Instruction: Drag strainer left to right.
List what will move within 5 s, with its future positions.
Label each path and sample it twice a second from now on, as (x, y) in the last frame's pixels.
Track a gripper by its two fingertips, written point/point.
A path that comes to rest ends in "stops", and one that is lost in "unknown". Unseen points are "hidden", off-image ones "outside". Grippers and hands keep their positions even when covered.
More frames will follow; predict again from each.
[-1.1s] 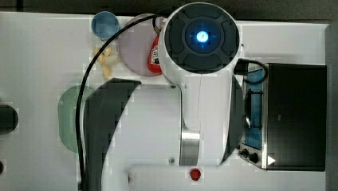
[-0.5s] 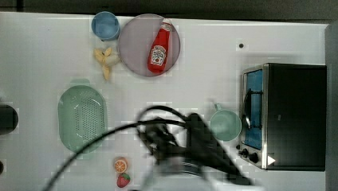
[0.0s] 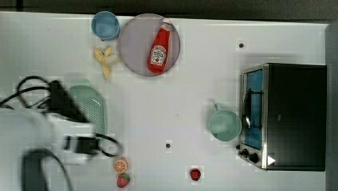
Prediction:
green oval strainer: (82, 119) (82, 119) (82, 119) (82, 119) (82, 119) (85, 119) (97, 119) (117, 117) (134, 117) (150, 117) (167, 117)
gripper: (89, 141)/(68, 113) (59, 147)/(51, 120) (74, 130)/(72, 106) (86, 126)/(88, 104) (93, 124)/(93, 103) (100, 128)/(100, 107) (112, 125)/(113, 104) (132, 124)/(134, 102) (147, 122)/(148, 100) (164, 125)/(164, 104) (182, 123)/(183, 103)

